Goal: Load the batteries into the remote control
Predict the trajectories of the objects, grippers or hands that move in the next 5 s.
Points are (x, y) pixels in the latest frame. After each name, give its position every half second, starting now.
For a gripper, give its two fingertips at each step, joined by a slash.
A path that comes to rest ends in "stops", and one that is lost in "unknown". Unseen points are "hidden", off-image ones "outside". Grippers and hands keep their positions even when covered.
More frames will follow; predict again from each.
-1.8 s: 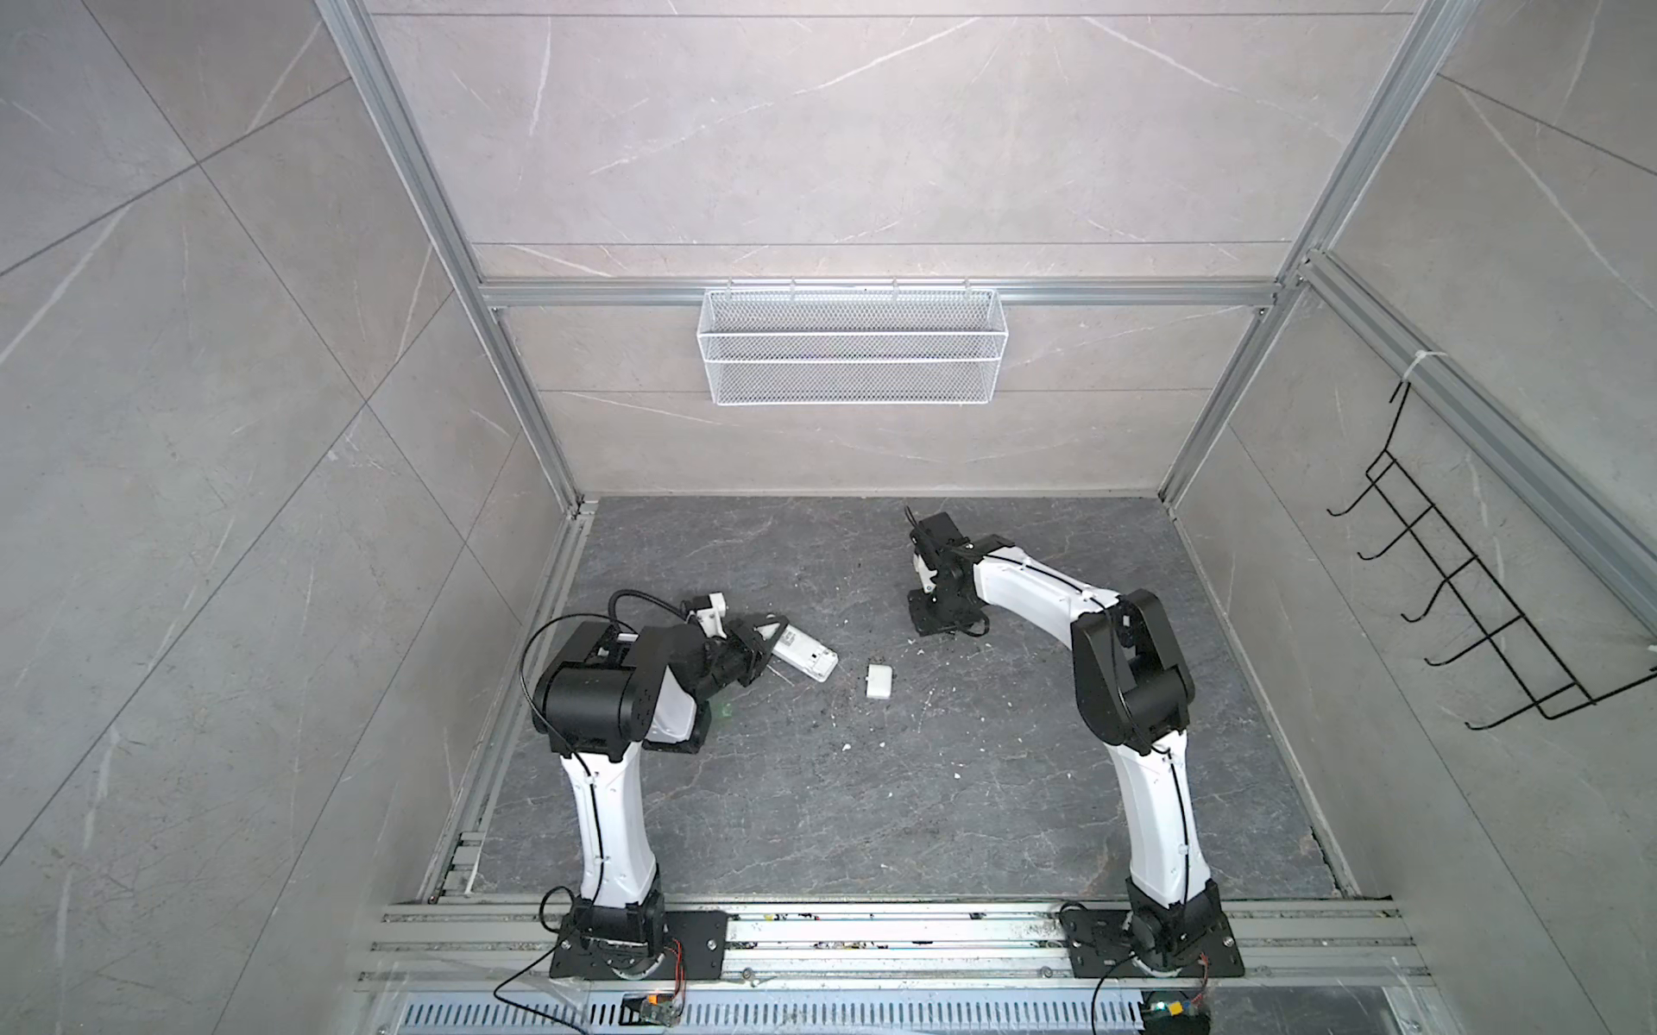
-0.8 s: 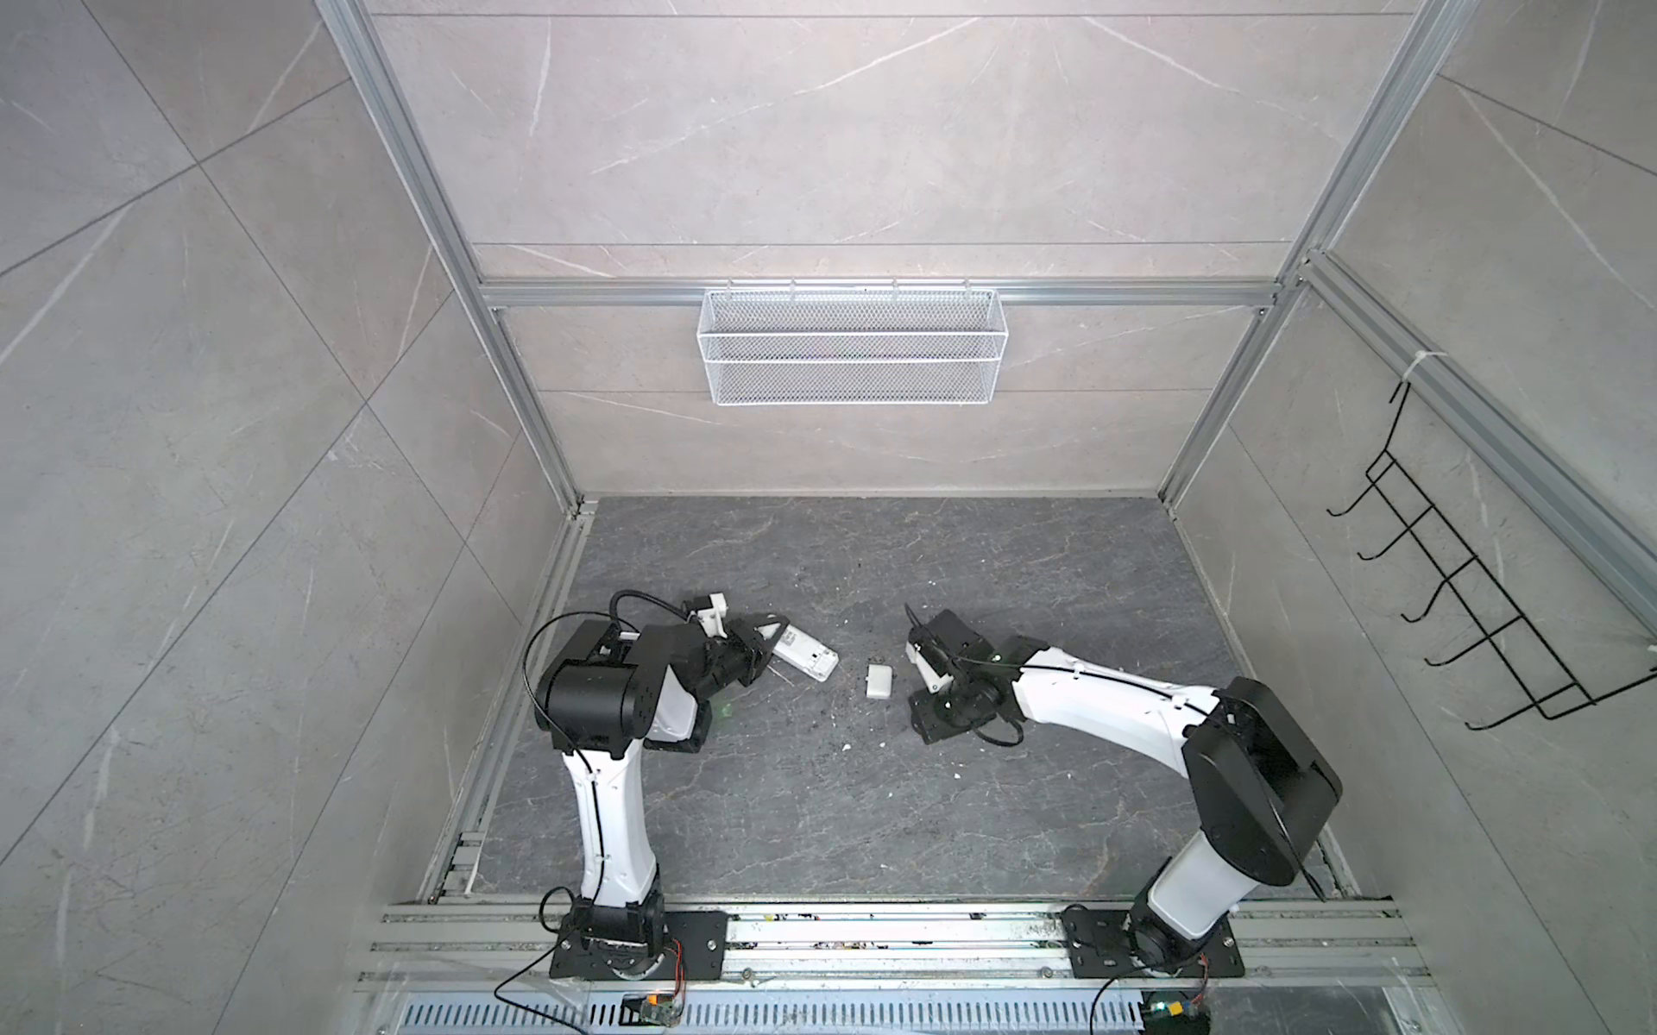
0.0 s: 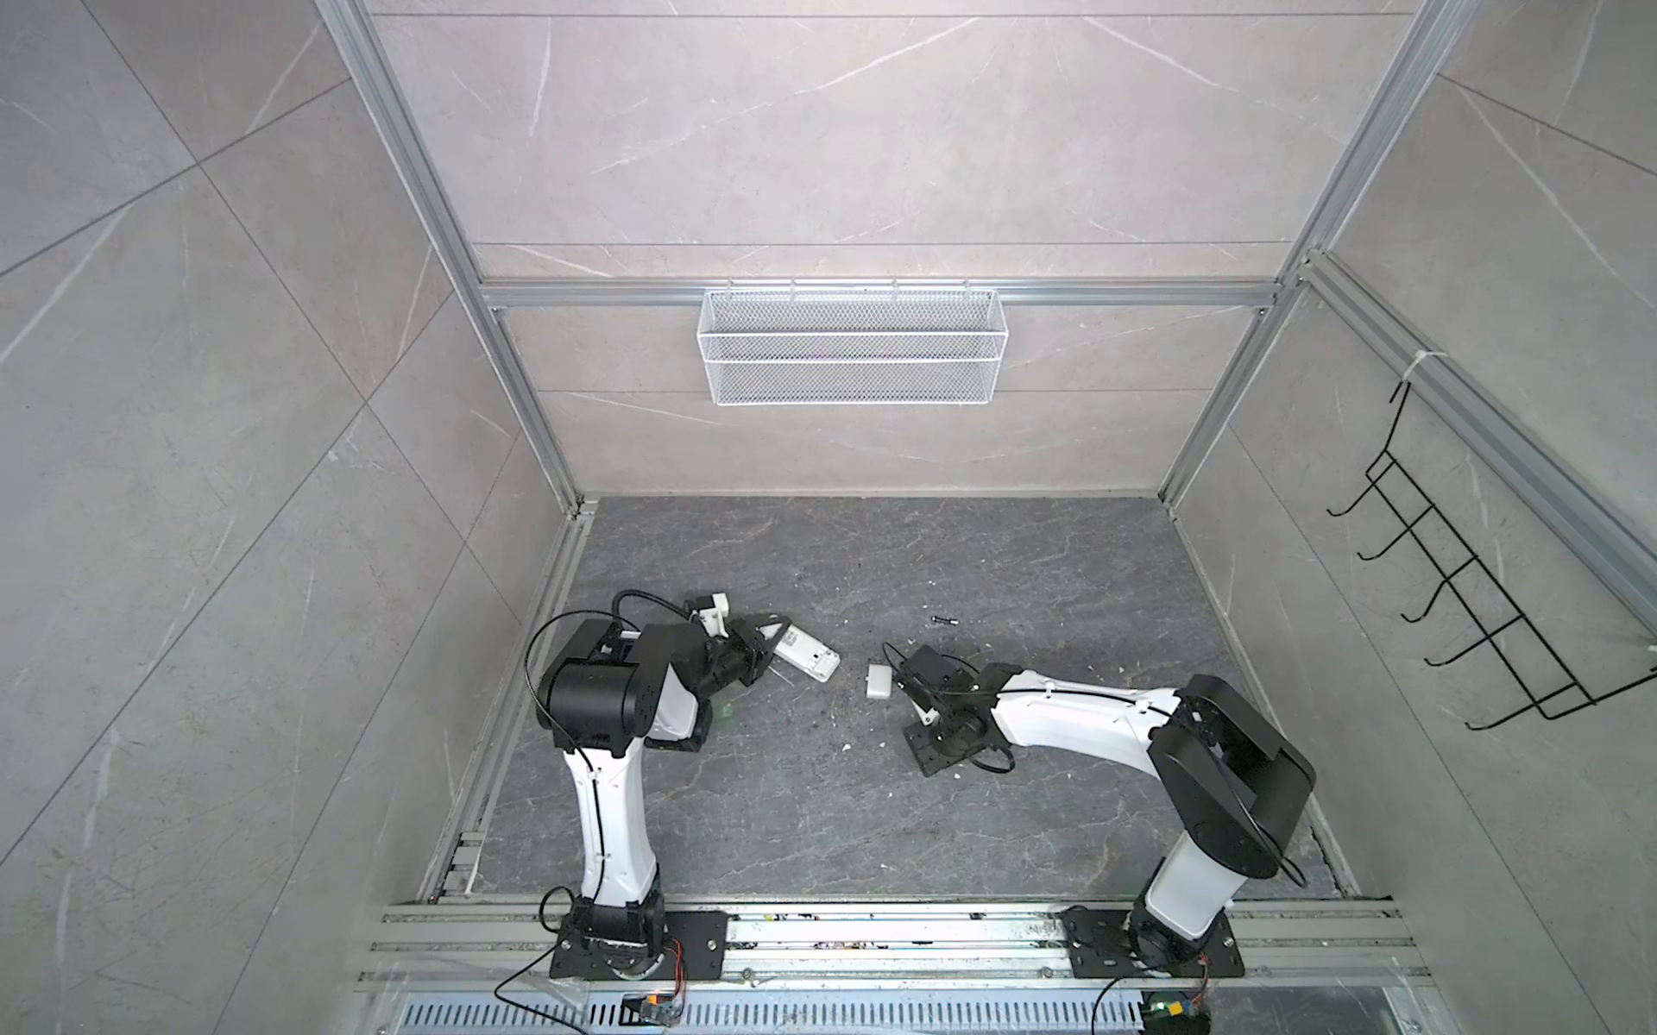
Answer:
robot's right gripper: (918, 757)/(947, 742) (907, 686)/(942, 678) (897, 638)/(929, 629) (908, 633)/(940, 623) (911, 616)/(943, 607) (912, 628)/(943, 618) (921, 633)/(945, 626) (929, 646)/(951, 638) stops

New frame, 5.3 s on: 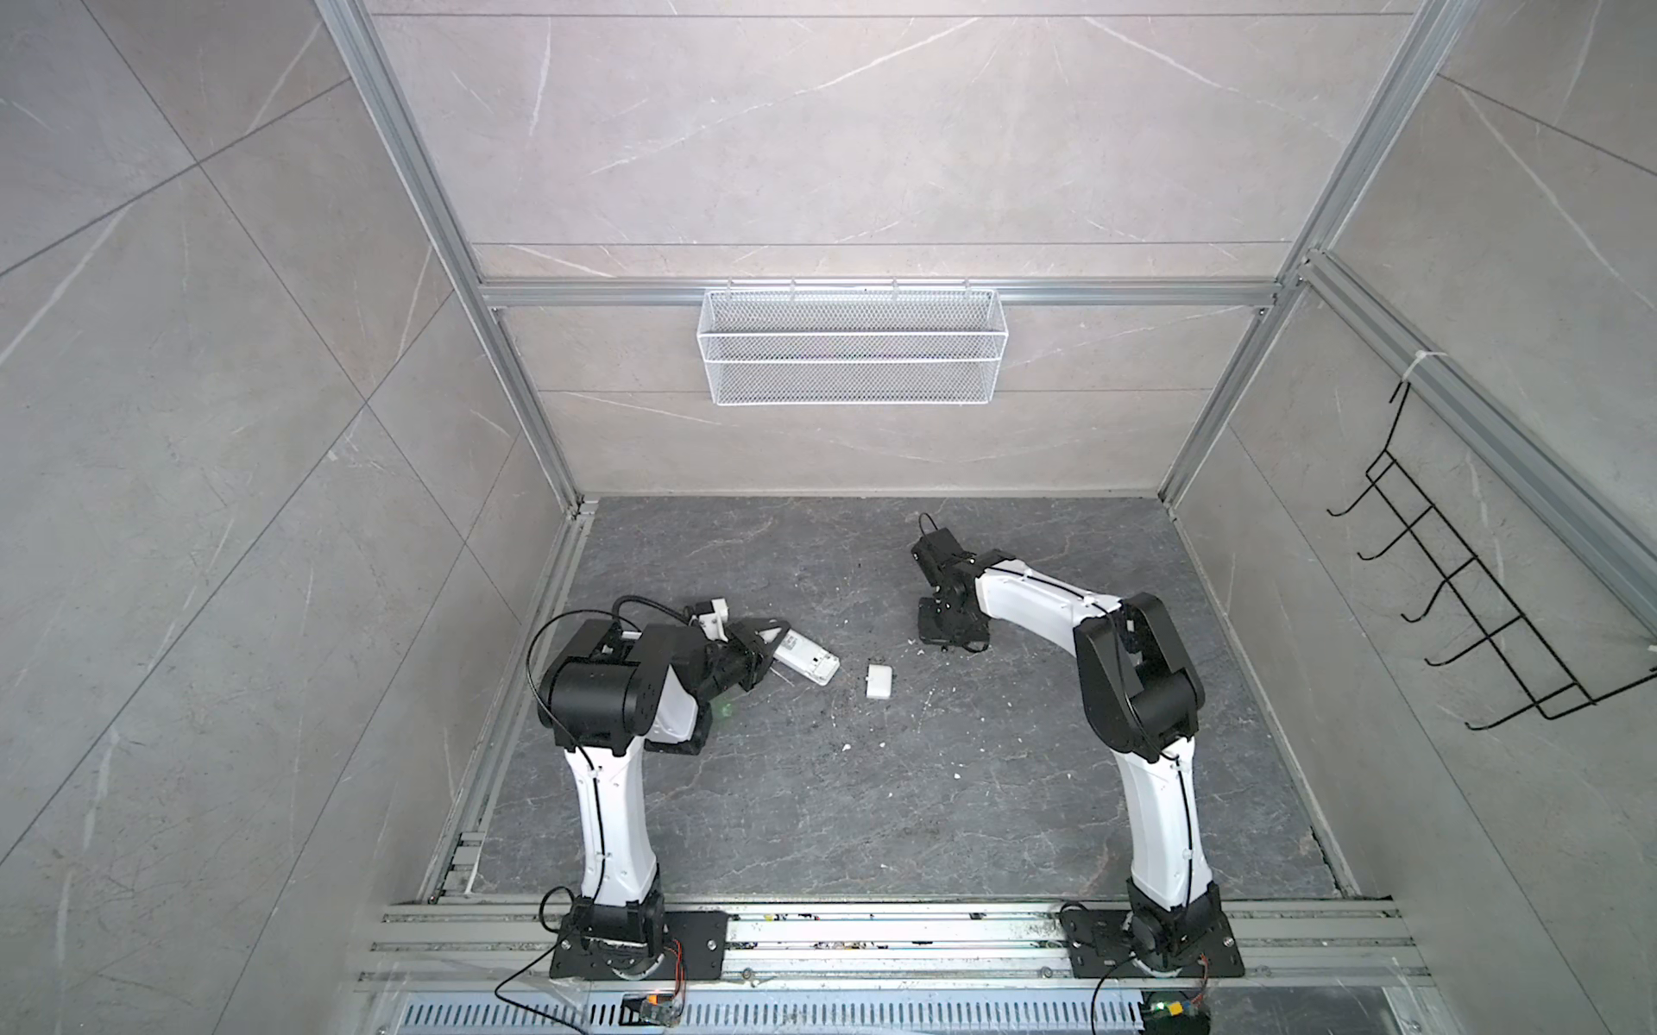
white remote control: (803, 655) (828, 634) (852, 621) (862, 605) (861, 600) (860, 595) stops
small black battery: hidden hidden hidden (922, 639) hidden hidden hidden hidden hidden hidden (883, 598)
robot's left gripper: (788, 634)/(790, 627) (806, 615)/(807, 608) (836, 598)/(836, 591) (848, 583)/(848, 576) (855, 569)/(855, 563) (850, 573)/(850, 567) (848, 574)/(848, 568) (843, 576)/(843, 570) (838, 574)/(838, 568) stops
robot's right gripper: (941, 638)/(946, 638) (946, 661)/(950, 662) (959, 666)/(963, 668) (933, 615)/(937, 617) (915, 585)/(919, 587) (903, 597)/(908, 599) (895, 592)/(899, 593) (890, 601)/(894, 602) (889, 601)/(894, 603) (881, 600)/(904, 607) (887, 550)/(923, 580)

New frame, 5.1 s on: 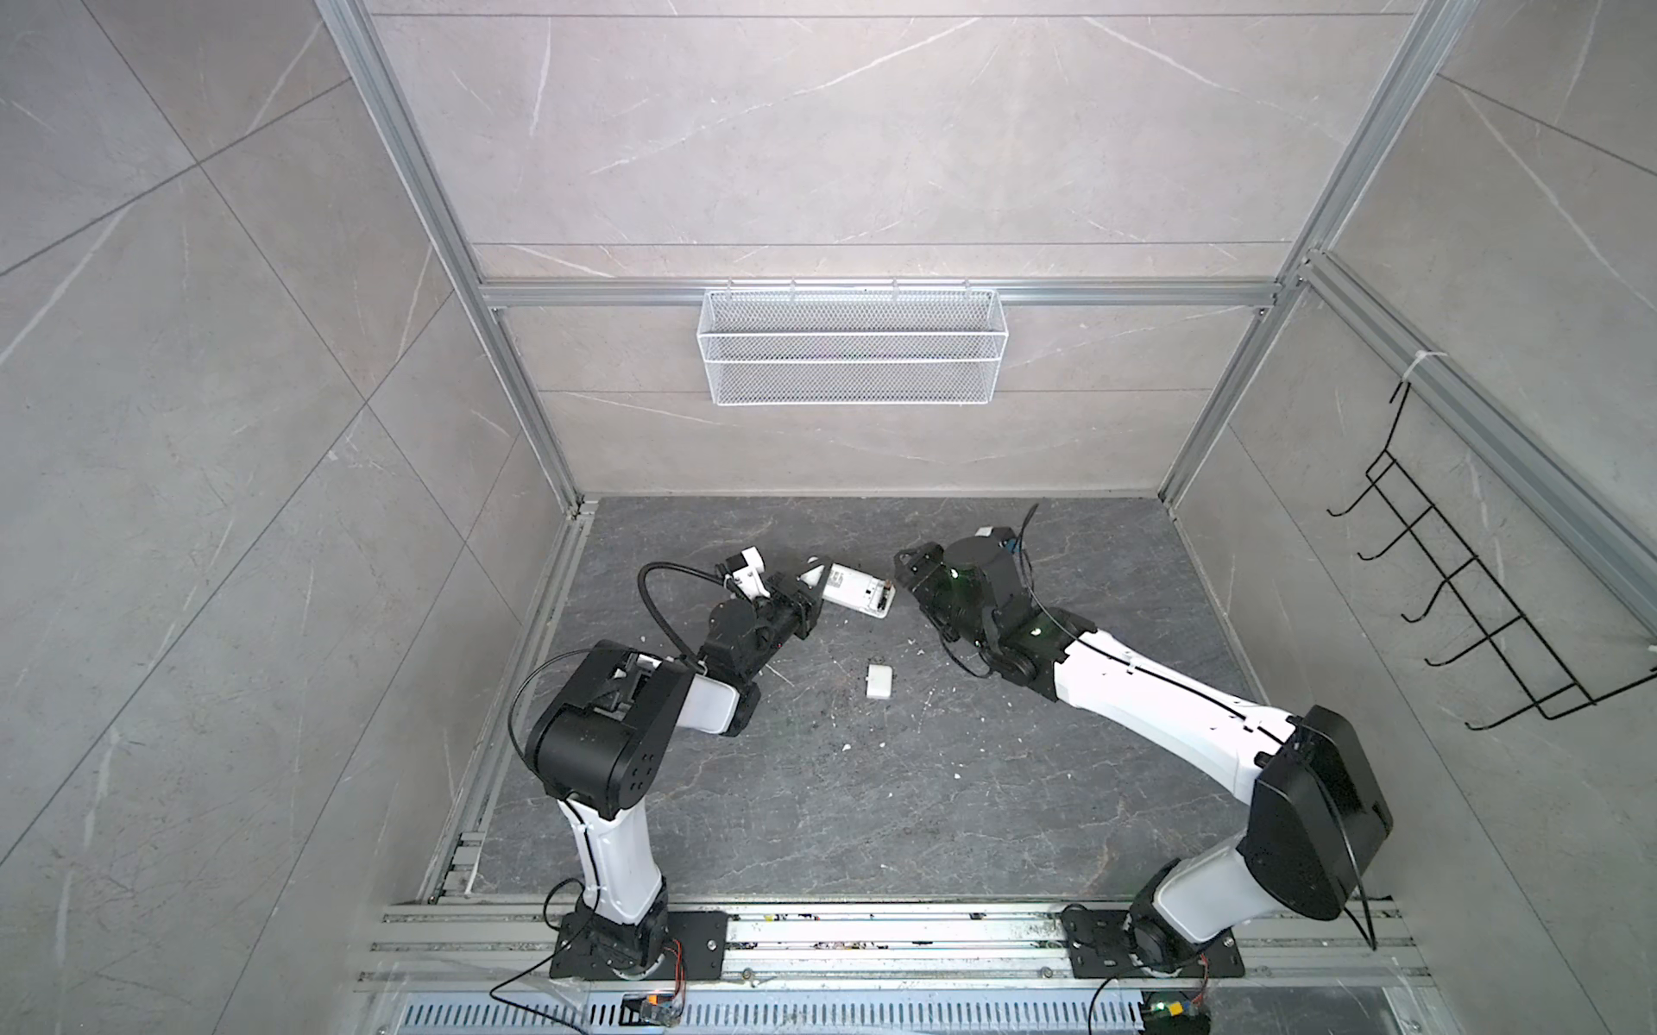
robot's right gripper: (897, 555)/(926, 592) (908, 565)/(907, 617) (894, 563)/(879, 611) (890, 570)/(873, 609) (882, 577)/(869, 607) (883, 577)/(871, 603) (879, 583)/(872, 600) (874, 581)/(865, 612) (872, 540)/(888, 574) (855, 567)/(870, 589) (854, 580)/(859, 587)

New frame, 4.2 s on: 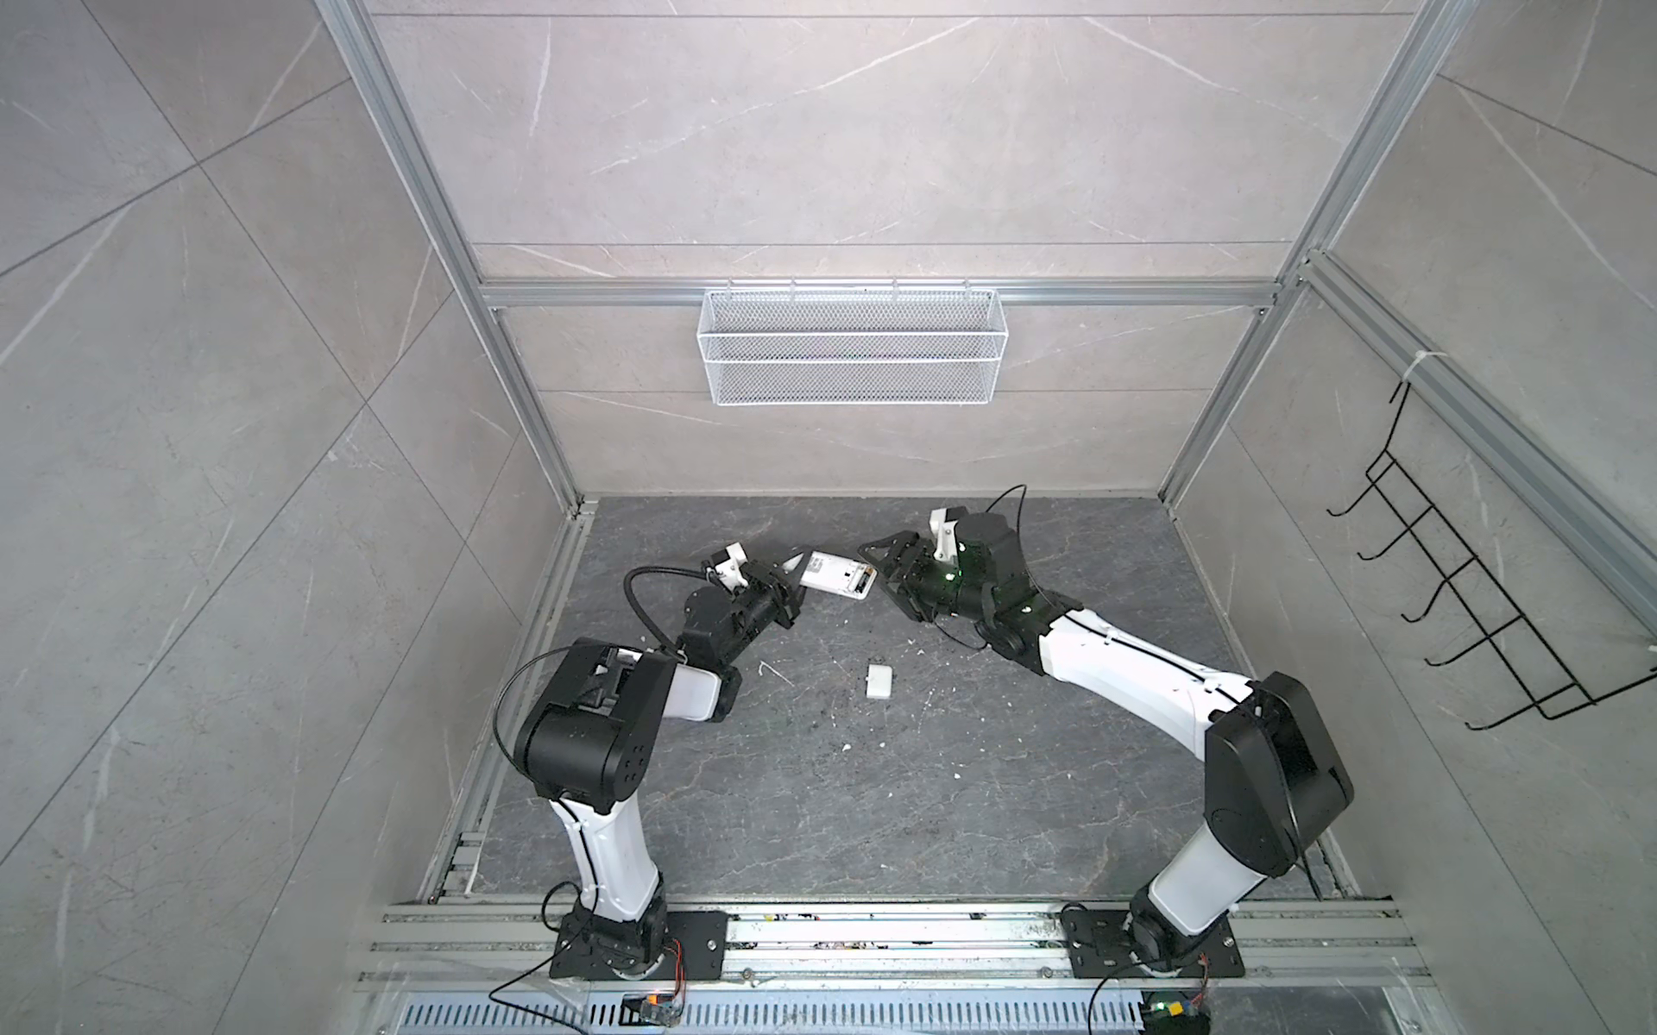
white remote control: (831, 574) (831, 574) (831, 574) (827, 590) (817, 623) (810, 648) stops
small black battery: (860, 582) (860, 582) (860, 582) (855, 600) (844, 637) (836, 666) stops
robot's left gripper: (813, 557)/(811, 549) (815, 557)/(812, 550) (817, 558)/(815, 550) (792, 567)/(790, 559) (793, 627)/(795, 622) stops
robot's right gripper: (859, 550)/(878, 578) (852, 575)/(862, 590) (856, 581)/(860, 587) (865, 578)/(886, 602) (897, 558)/(931, 569) (916, 580)/(946, 590) (916, 591)/(944, 601) (930, 606)/(960, 611) (932, 613)/(957, 615) (931, 616)/(949, 617) (934, 618)/(942, 619)

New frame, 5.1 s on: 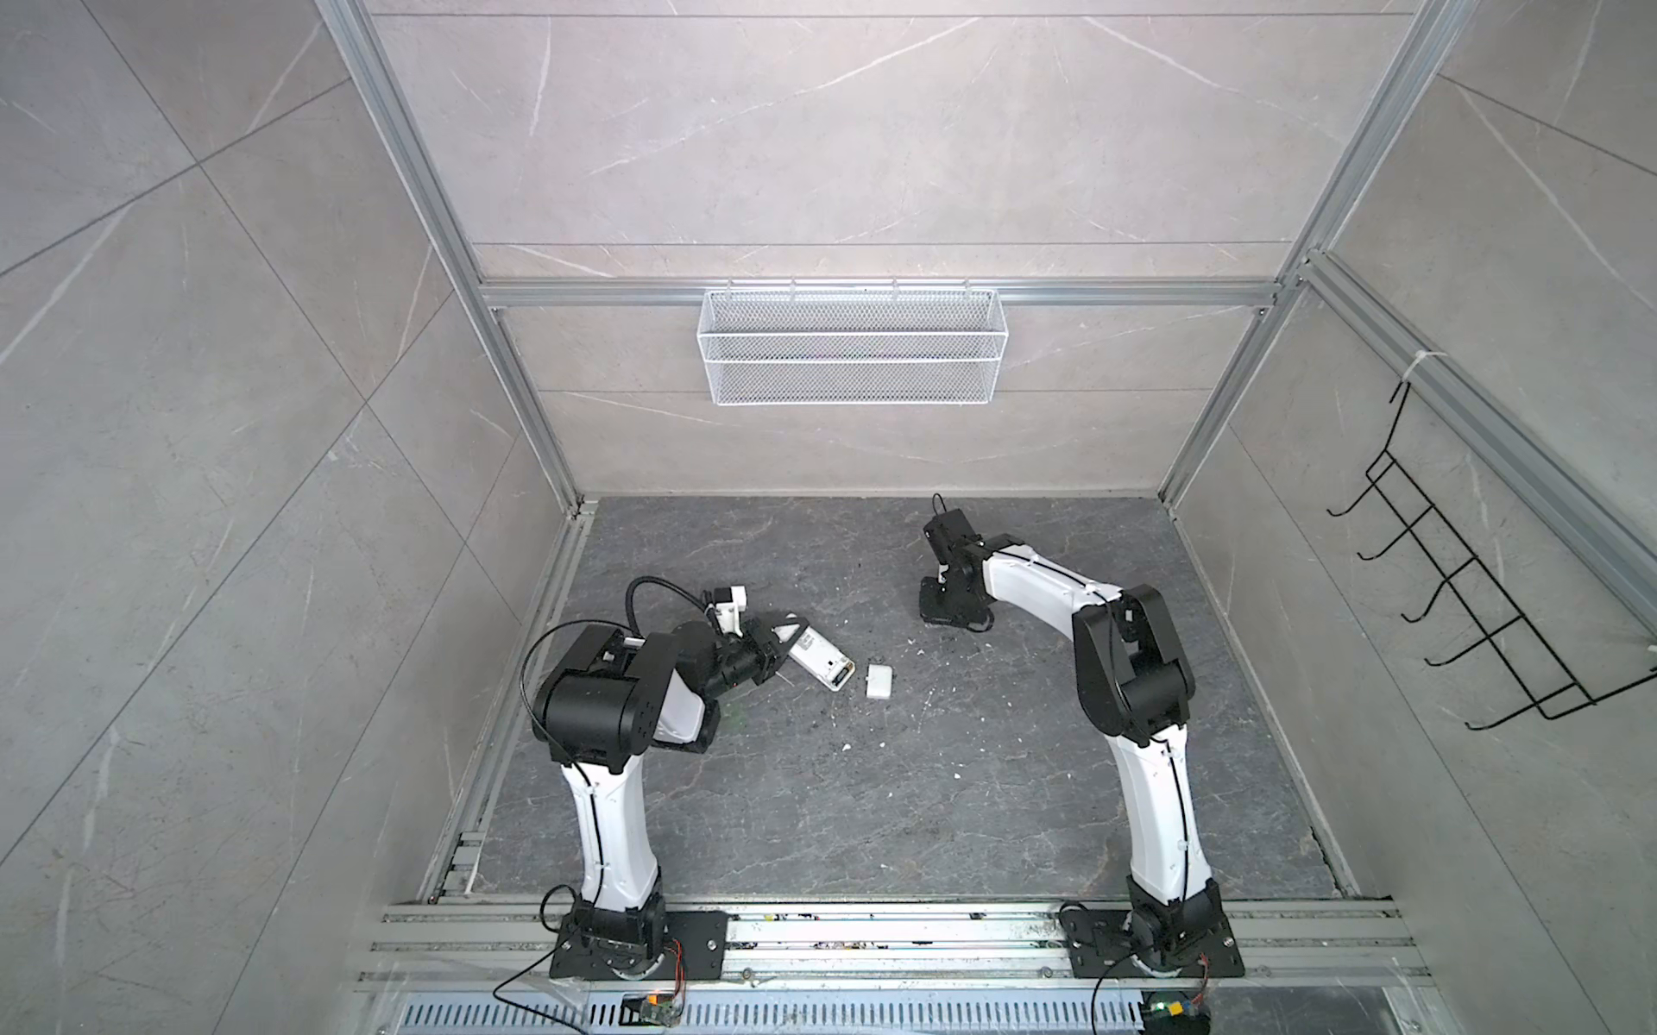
robot's right gripper: (934, 619)/(941, 620) (925, 613)/(939, 615) (931, 613)/(937, 613) (926, 612)/(931, 614) (936, 654)/(939, 655) (937, 671)/(944, 674) (931, 667)/(938, 669) (925, 665)/(933, 668) (913, 672)/(917, 673) (876, 657)/(880, 660) (849, 660)/(852, 664)

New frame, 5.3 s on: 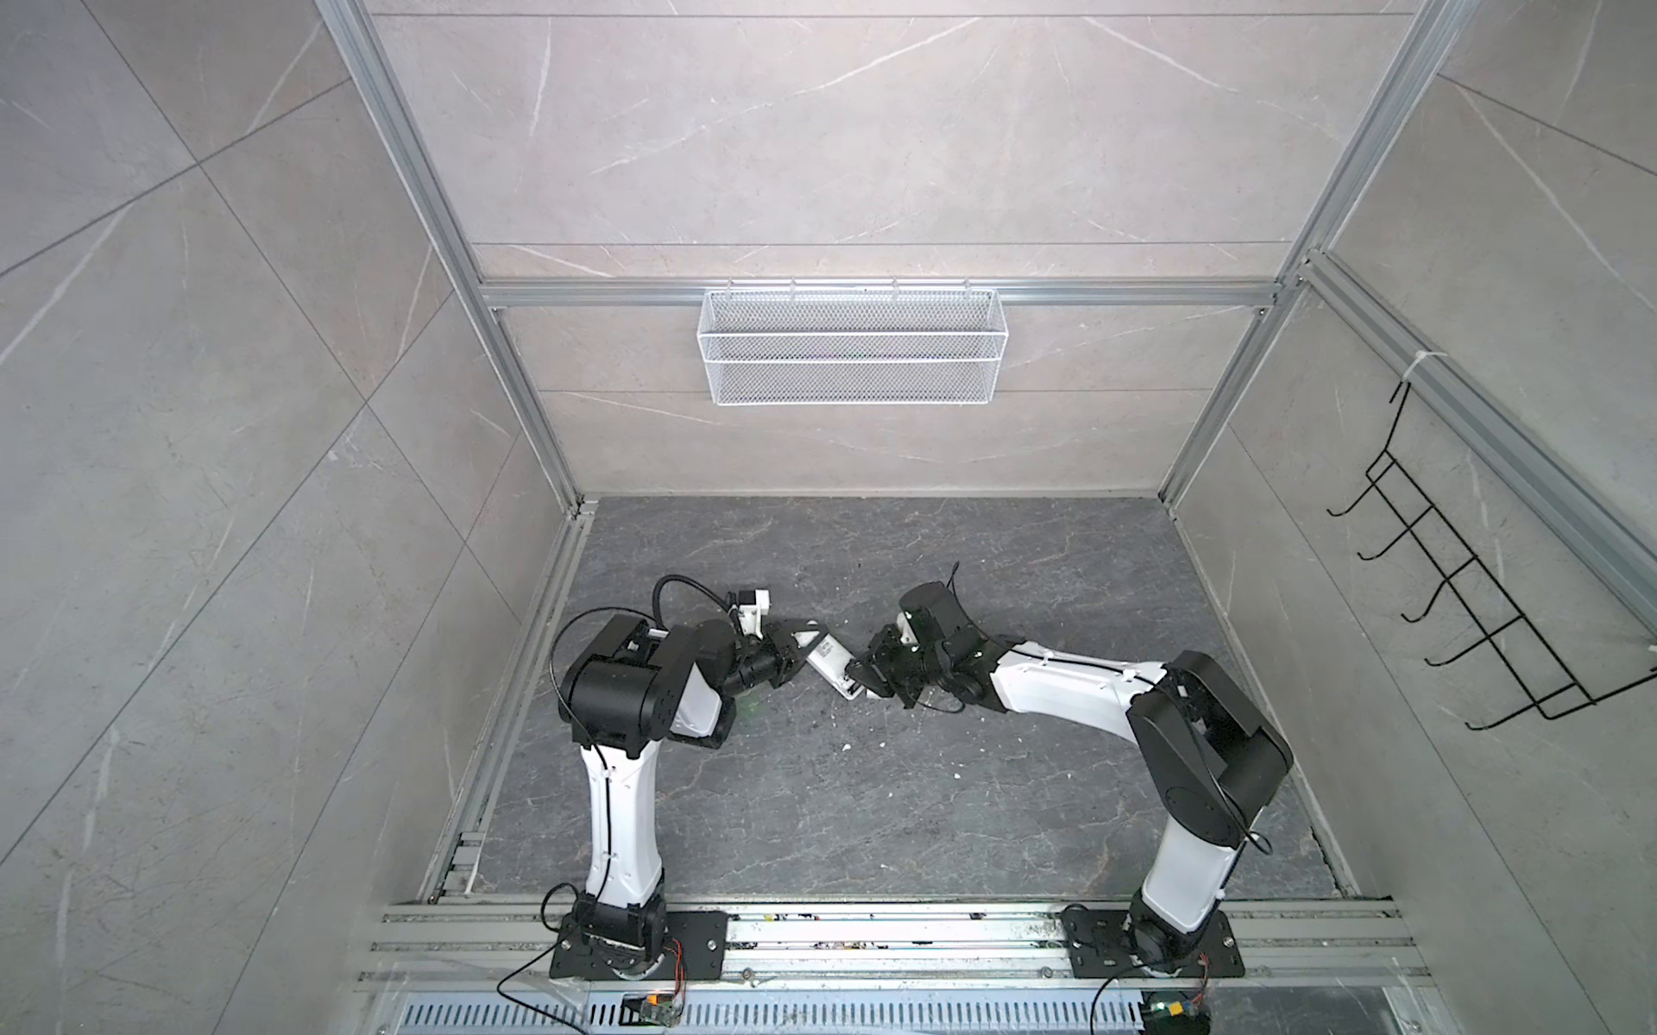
robot's right gripper: (847, 669)/(850, 674) (847, 678)/(850, 683) (849, 684)/(852, 688) (846, 683)/(850, 688) (844, 677)/(851, 689) (850, 659)/(870, 676) (843, 670)/(864, 684) (843, 671)/(865, 685) (862, 667)/(883, 682) (891, 657)/(910, 673) (908, 669)/(929, 683)

